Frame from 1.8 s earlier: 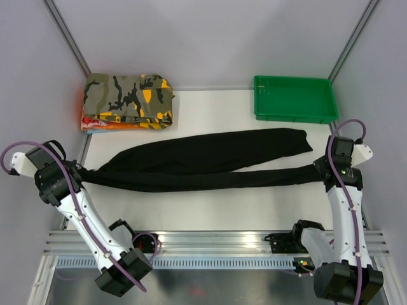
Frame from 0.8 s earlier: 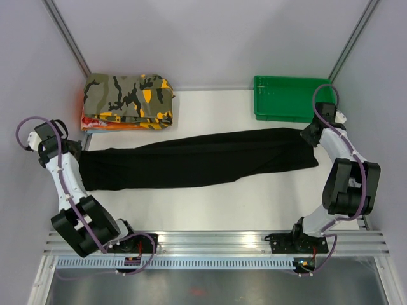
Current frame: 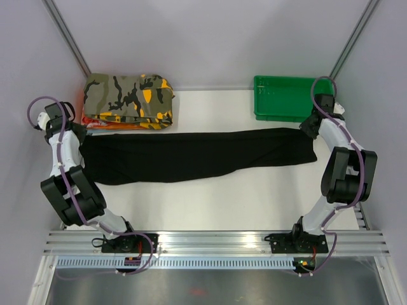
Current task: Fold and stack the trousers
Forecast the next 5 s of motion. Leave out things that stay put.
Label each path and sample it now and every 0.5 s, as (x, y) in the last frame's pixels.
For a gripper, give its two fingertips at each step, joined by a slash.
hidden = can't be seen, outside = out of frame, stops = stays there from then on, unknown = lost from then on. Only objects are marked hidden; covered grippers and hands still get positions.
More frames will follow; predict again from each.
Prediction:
black trousers: (191, 154) (192, 154) (194, 154) (194, 154) (194, 154) (194, 154) (197, 158) (202, 166) stops
robot's left gripper: (83, 136)/(83, 136) (88, 136)/(88, 136) (80, 145)/(87, 129) (77, 138)/(88, 122) (111, 152)/(111, 152) (120, 158)/(120, 158) (117, 168)/(117, 168) (115, 176)/(115, 176) (96, 146)/(110, 132) (118, 144)/(134, 133) (117, 144)/(133, 134)
robot's right gripper: (305, 132)/(305, 132) (302, 137)/(302, 137) (297, 116)/(312, 126) (292, 118)/(307, 125) (274, 137)/(274, 137) (267, 142)/(267, 142) (272, 148)/(272, 148) (278, 163)/(278, 163) (289, 130)/(308, 138) (314, 149)/(331, 161) (309, 158)/(326, 169)

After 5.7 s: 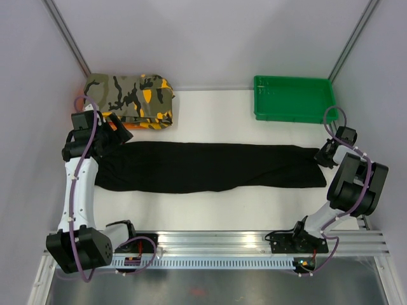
black trousers: (202, 166) (193, 166) (184, 166) stops
robot's left gripper: (115, 145)/(132, 135) (118, 144)/(134, 134) (121, 143)/(137, 133) (118, 146)/(135, 137) (112, 150)/(130, 139) (115, 149)/(133, 138) (167, 161)/(183, 157) (177, 158)/(194, 156) (184, 164)/(198, 163) (194, 167)/(194, 167) (186, 167)/(186, 167)
robot's right gripper: (317, 162)/(317, 162) (284, 135)/(284, 135) (218, 144)/(218, 144) (196, 143)/(196, 143) (182, 156)/(182, 156) (188, 143)/(208, 139) (258, 152)/(278, 158) (266, 155)/(285, 163) (275, 155)/(293, 164) (272, 159)/(289, 167) (271, 159)/(288, 167)

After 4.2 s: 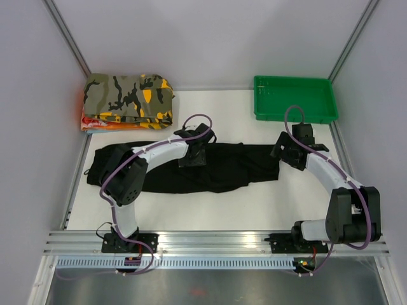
robot's left gripper: (186, 166)/(199, 165) (193, 167)/(193, 167) (179, 178)/(179, 178) (165, 182)/(185, 171) (163, 160)/(180, 155) (172, 160)/(184, 156) (178, 161)/(179, 161) (179, 144)/(179, 144) (165, 152)/(182, 141) (163, 167)/(180, 158) (168, 179)/(185, 172)
robot's right gripper: (273, 155)/(290, 164) (271, 159)/(289, 167) (271, 159)/(288, 167) (271, 155)/(288, 163) (271, 154)/(289, 162) (272, 154)/(289, 162) (272, 155)/(289, 163) (272, 156)/(289, 164) (272, 155)/(287, 162) (275, 156)/(275, 156) (277, 153)/(277, 153)

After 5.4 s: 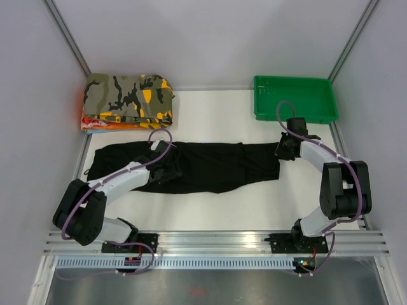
black trousers: (181, 166) (180, 166) (179, 166) (177, 166) (176, 165) (176, 165) (176, 165) (176, 165) (176, 164) (173, 164) (169, 165)
robot's left gripper: (170, 178)/(180, 173) (172, 174)/(172, 174) (166, 185)/(178, 178) (158, 175)/(176, 165) (180, 160)/(198, 159) (213, 135)/(227, 145) (218, 144)/(230, 155) (219, 152)/(227, 159) (221, 153)/(221, 153) (214, 156)/(214, 156) (194, 176)/(194, 176)
robot's right gripper: (277, 157)/(277, 157) (277, 152)/(277, 152) (254, 137)/(254, 137) (253, 142)/(253, 142) (241, 133)/(241, 133) (236, 130)/(236, 130) (236, 129)/(236, 129) (236, 129)/(236, 129) (236, 129)/(236, 129) (224, 122)/(224, 122) (201, 139)/(201, 139)

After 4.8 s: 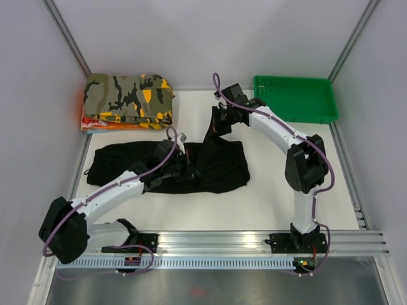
robot's left gripper: (201, 174)/(201, 174) (176, 174)/(176, 174) (173, 177)/(173, 177) (165, 182)/(178, 177) (158, 157)/(177, 151) (142, 163)/(160, 154) (142, 166)/(160, 157) (142, 171)/(160, 162) (136, 172)/(153, 161) (121, 168)/(134, 152) (117, 168)/(129, 151)
robot's right gripper: (207, 136)/(207, 136) (194, 145)/(194, 145) (190, 143)/(191, 143) (179, 130)/(188, 131) (192, 158)/(201, 158) (191, 162)/(199, 163) (189, 163)/(189, 163) (159, 146)/(167, 146) (190, 133)/(207, 134) (231, 160)/(248, 162) (229, 163)/(238, 164)

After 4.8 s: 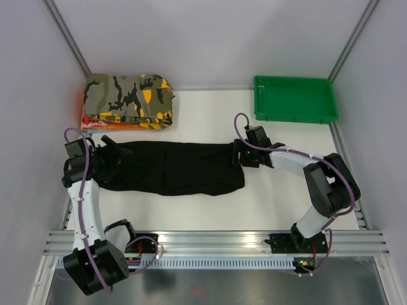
black trousers: (166, 168) (167, 168) (200, 164) (208, 161) (195, 160) (184, 161) (180, 162) stops
robot's left gripper: (118, 168)/(131, 152) (115, 167)/(128, 151) (112, 168)/(125, 151) (117, 174)/(128, 161) (116, 169)/(128, 156) (116, 172)/(128, 158) (114, 174)/(126, 159) (114, 174)/(127, 160) (114, 174)/(126, 160) (114, 171)/(127, 157) (152, 140)/(168, 133)
robot's right gripper: (230, 163)/(243, 164) (234, 165)/(234, 165) (269, 155)/(269, 155) (282, 141)/(282, 141) (219, 134)/(219, 134) (172, 133)/(172, 133) (157, 148)/(157, 148) (157, 138)/(157, 138) (160, 143)/(160, 143) (144, 156)/(159, 153) (187, 101)/(207, 100)

